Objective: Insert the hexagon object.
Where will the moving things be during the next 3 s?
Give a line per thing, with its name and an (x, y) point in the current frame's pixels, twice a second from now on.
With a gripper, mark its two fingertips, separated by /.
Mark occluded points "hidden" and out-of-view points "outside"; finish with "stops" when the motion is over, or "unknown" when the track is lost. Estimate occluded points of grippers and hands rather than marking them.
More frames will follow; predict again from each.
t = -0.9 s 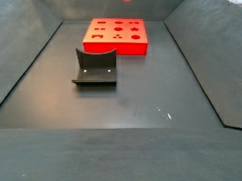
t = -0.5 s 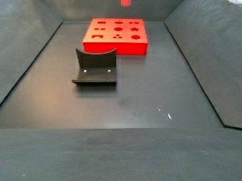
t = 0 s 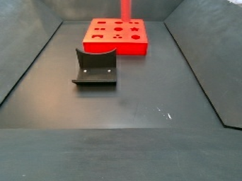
red hexagonal peg: (126, 8) (132, 13) (133, 15) (136, 16) (138, 17) (138, 18) (138, 21)
robot gripper: outside outside outside outside outside (135, 2)/(146, 1) (134, 9)/(146, 7)

